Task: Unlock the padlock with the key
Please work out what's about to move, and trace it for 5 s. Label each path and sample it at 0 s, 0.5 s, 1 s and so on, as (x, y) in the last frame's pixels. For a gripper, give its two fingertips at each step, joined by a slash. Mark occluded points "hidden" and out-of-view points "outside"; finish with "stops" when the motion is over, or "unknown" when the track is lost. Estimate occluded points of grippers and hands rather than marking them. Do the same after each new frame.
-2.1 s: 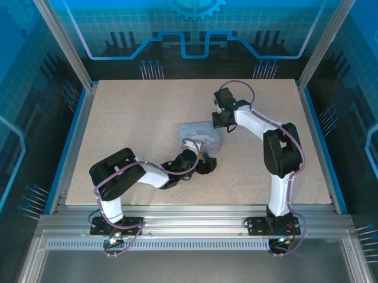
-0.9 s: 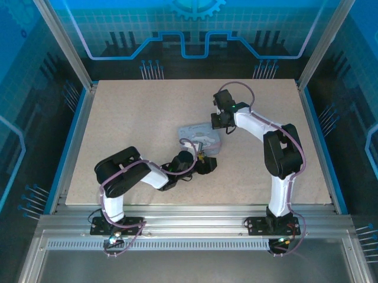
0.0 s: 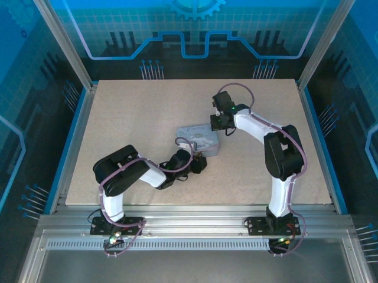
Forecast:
small brass padlock: (198, 156) (198, 156) (197, 156) (196, 156) (196, 155) (196, 156) (194, 155) (193, 153) (194, 148) (195, 144) (197, 142)
robot's left gripper: (202, 159)/(205, 159) (200, 160)/(205, 160) (200, 159)/(209, 159) (203, 158)/(211, 158) (199, 160)/(205, 160) (199, 161)/(200, 161) (197, 162)/(198, 162) (196, 161)/(197, 160) (196, 156)/(197, 155) (197, 151)/(198, 151) (198, 149)/(199, 148)
robot's right gripper: (217, 125)/(218, 124) (217, 125)/(217, 125) (217, 125)/(217, 125) (216, 126)/(216, 125) (215, 126)/(215, 126) (215, 126)/(215, 126) (217, 129)/(217, 129) (226, 133)/(227, 133) (228, 139)/(229, 139) (225, 149)/(225, 149) (218, 157)/(218, 157)

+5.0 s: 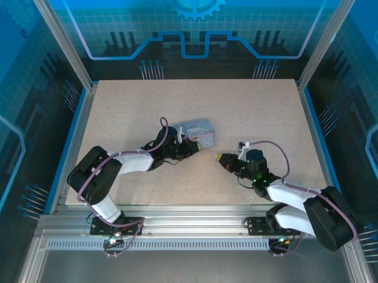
robot's right gripper: (218, 157)/(218, 157) (208, 154)/(208, 154) stops

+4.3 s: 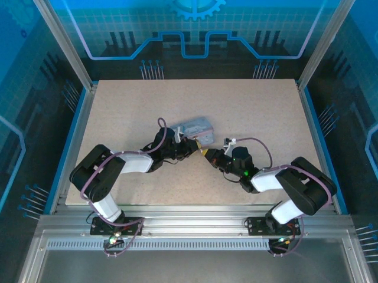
robot's right gripper: (203, 152)/(203, 152) (205, 154)/(205, 154) (204, 154)/(204, 154) (203, 153)/(203, 153) (204, 151)/(204, 151) (202, 150)/(202, 150) (201, 149)/(201, 149) (198, 144)/(198, 145) (198, 144)/(198, 145) (199, 149)/(200, 151) (208, 157)/(211, 159)

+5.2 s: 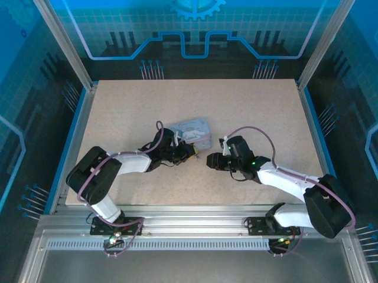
small brass padlock: (194, 147) (193, 147) (193, 147) (193, 147) (193, 147) (192, 149) (192, 151) (193, 153) stops
robot's left gripper: (195, 153)/(196, 153) (195, 153)/(196, 153) (196, 152)/(196, 151) (196, 151)/(197, 151) (195, 152)/(196, 151) (185, 161)/(192, 156) (178, 155)/(187, 149) (174, 150)/(183, 144) (173, 148)/(182, 142) (169, 155)/(178, 148) (165, 171)/(176, 165)
robot's right gripper: (207, 160)/(212, 161) (198, 160)/(204, 159) (194, 158)/(200, 157) (195, 158)/(200, 156) (197, 157)/(198, 157) (195, 164)/(195, 163) (196, 164)/(196, 164) (197, 164)/(197, 164) stops

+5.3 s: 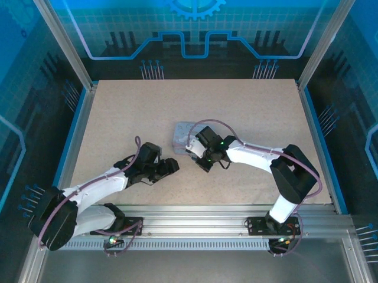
light blue tin box: (193, 139) (193, 139) (193, 139) (192, 138) (191, 138) (191, 137) (190, 137) stops
small brass padlock: (192, 154) (192, 154) (192, 154) (191, 154) (190, 153) (188, 153) (188, 152) (184, 150) (182, 149) (184, 150) (186, 151)
small key: (194, 159) (194, 159) (194, 158) (194, 158) (193, 157) (191, 156) (191, 155) (187, 153) (185, 152) (186, 152) (188, 153)
robot's right gripper: (200, 162)/(200, 162) (201, 162)/(201, 162) (202, 160)/(202, 160) (200, 159)/(200, 159) (199, 159)/(199, 158) (196, 157)/(196, 156) (198, 157)/(198, 157) (192, 154)/(192, 153) (189, 153)/(190, 153) (191, 152)/(191, 151) (194, 154)/(194, 153)

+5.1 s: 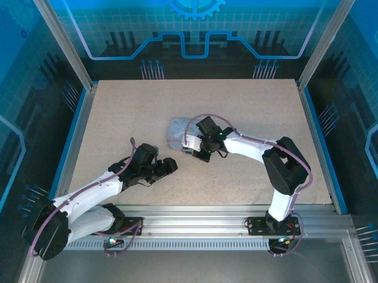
robot's left gripper: (163, 174)/(175, 167) (162, 175)/(175, 168) (162, 174)/(175, 167) (159, 170)/(173, 161) (165, 139)/(176, 132) (169, 142)/(175, 138) (170, 141)/(176, 137) (170, 140)/(177, 136) (167, 137)/(177, 132) (160, 143)/(172, 137) (170, 166)/(183, 160)
robot's right gripper: (194, 154)/(194, 153) (189, 153)/(189, 152) (195, 154)/(195, 154) (197, 154)/(197, 153) (198, 156)/(198, 156) (200, 157)/(200, 157) (199, 157)/(199, 156) (192, 153)/(192, 153) (193, 154)/(193, 154) (202, 152)/(202, 152) (220, 144)/(220, 144)

